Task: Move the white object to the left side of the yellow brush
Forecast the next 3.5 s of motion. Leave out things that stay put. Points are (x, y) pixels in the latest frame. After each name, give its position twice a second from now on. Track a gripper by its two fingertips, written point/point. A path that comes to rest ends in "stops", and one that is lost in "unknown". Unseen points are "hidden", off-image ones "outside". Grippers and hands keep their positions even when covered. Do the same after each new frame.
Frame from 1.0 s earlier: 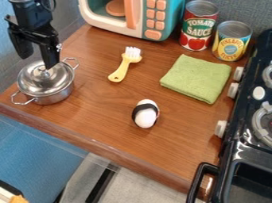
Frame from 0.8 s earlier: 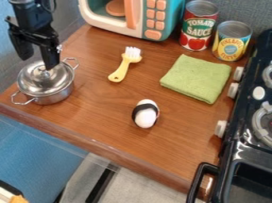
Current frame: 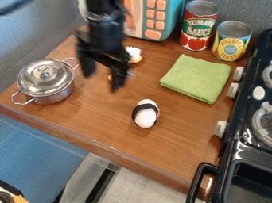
white toy sushi with black band: (146, 114) (146, 114) (146, 112) (147, 105) (123, 79) (93, 50) (78, 36) (83, 45)
black robot gripper: (88, 75)/(116, 90) (122, 106)/(153, 121) (128, 121)/(158, 136) (133, 115)/(152, 124) (112, 89)/(127, 96) (83, 59)/(96, 65) (66, 42)/(81, 48) (67, 44)/(86, 53)

